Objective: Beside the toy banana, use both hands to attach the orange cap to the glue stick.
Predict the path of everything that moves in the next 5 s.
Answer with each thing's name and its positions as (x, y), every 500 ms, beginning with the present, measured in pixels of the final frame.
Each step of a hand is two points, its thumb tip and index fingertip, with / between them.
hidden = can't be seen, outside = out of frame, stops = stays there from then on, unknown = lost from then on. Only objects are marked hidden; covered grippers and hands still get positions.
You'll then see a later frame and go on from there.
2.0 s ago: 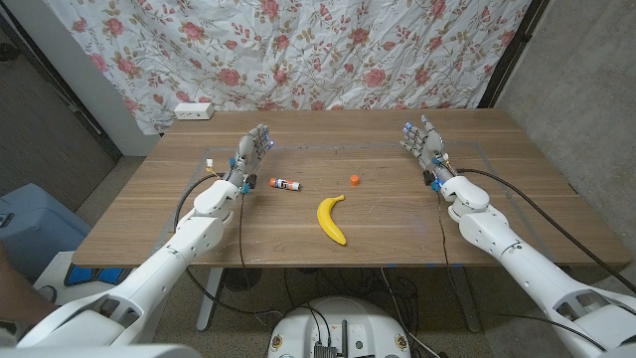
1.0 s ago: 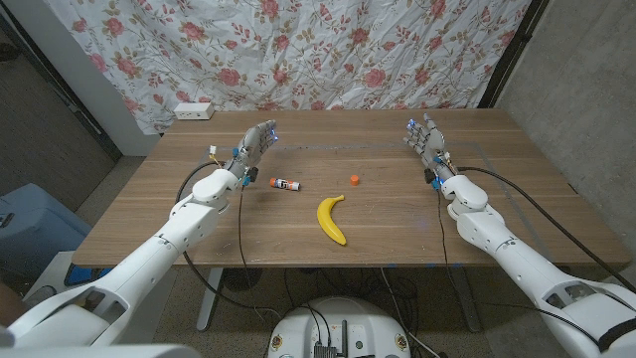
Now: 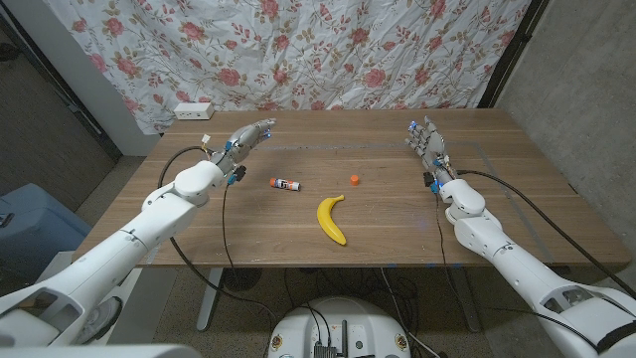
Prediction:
left robot hand: (275, 120)/(274, 124) (279, 133)/(279, 127) (283, 143)/(283, 132) (281, 153)/(284, 139) (277, 163)/(285, 146) (273, 173)/(286, 153) (273, 180)/(287, 159) (274, 187)/(289, 166) (277, 192)/(291, 173) (280, 195)/(293, 176) (283, 194)/(294, 179)

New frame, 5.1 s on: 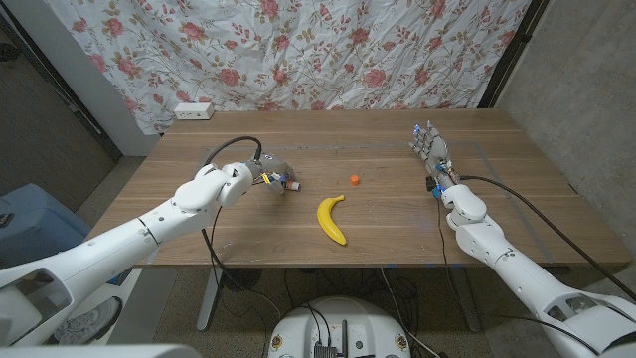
white and orange glue stick: (285, 184) (285, 184) (286, 184) (286, 184) (286, 184) (285, 184) (287, 179) (288, 174) (290, 170) (293, 165) (295, 161)
left robot hand: (283, 194)/(294, 179) (283, 193)/(292, 179) (284, 192)/(292, 180) (285, 191)/(291, 180) (286, 190)/(291, 180) (285, 190)/(290, 180) (286, 185)/(291, 175) (287, 180)/(292, 170) (291, 175)/(293, 165) (294, 168)/(295, 159) (296, 163)/(297, 154)
right robot hand: (429, 121)/(417, 126) (429, 121)/(417, 126) (429, 121)/(417, 126) (428, 121)/(416, 125) (428, 121)/(416, 125) (429, 118)/(416, 123) (425, 119)/(413, 123) (417, 119)/(409, 122) (406, 120)/(403, 119) (392, 125)/(395, 118) (381, 134)/(385, 121)

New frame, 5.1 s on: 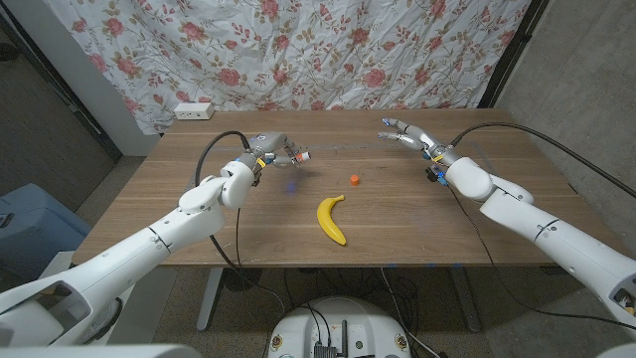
right robot hand: (379, 135)/(384, 121) (370, 144)/(372, 126) (366, 153)/(364, 132) (362, 162)/(359, 139) (359, 168)/(356, 146) (356, 174)/(353, 152) (356, 179)/(352, 156) (356, 183)/(351, 161) (356, 186)/(349, 166) (356, 188)/(349, 170) (358, 188)/(351, 172)

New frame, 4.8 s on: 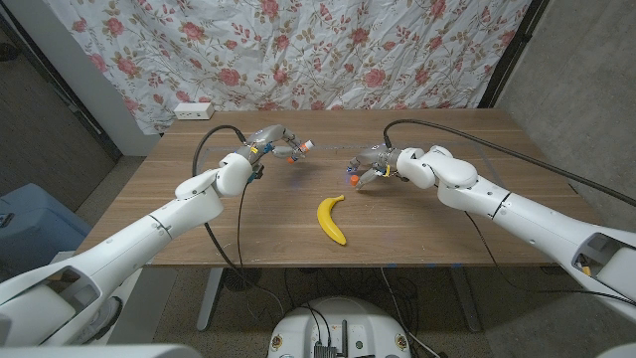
orange cap: (355, 180) (355, 180) (355, 180) (355, 180) (355, 179) (355, 179) (354, 178) (354, 178) (354, 177) (355, 171) (358, 162)
right robot hand: (357, 188)/(350, 171) (359, 188)/(352, 173) (358, 187)/(352, 174) (358, 187)/(352, 174) (356, 186)/(351, 175) (356, 185)/(351, 175) (356, 184)/(351, 174) (356, 183)/(352, 174) (356, 181)/(352, 171) (358, 175)/(354, 165) (360, 165)/(357, 157)

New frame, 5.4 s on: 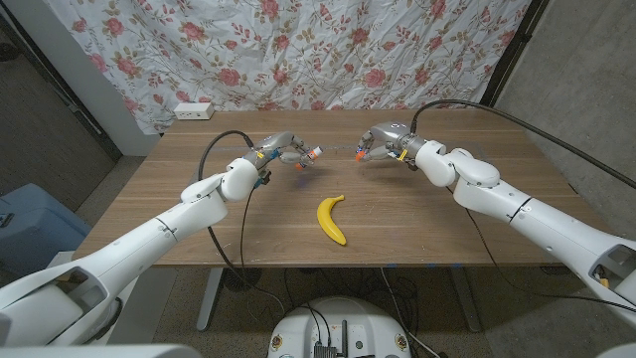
white and orange glue stick: (309, 158) (312, 157) (315, 157) (318, 154) (322, 152) (325, 150) (328, 148) (330, 147) stops
orange cap: (360, 155) (363, 148) (366, 142) (367, 136) (366, 132) (364, 130) (362, 128) (360, 129) (357, 129) (354, 129) (351, 130)
left robot hand: (305, 159)/(308, 150) (308, 158)/(311, 149) (310, 158)/(314, 149) (313, 155)/(317, 146) (317, 153)/(321, 144) (320, 151)/(324, 142) (323, 150)/(327, 140) (324, 149)/(329, 139) stops
right robot hand: (363, 158)/(360, 150) (367, 150)/(364, 142) (370, 144)/(367, 136) (373, 137)/(370, 131) (372, 133)/(369, 127) (370, 131)/(367, 124) (368, 129)/(365, 122) (365, 130)/(363, 123) (361, 130)/(359, 123) (359, 130)/(357, 123) (356, 131)/(354, 124)

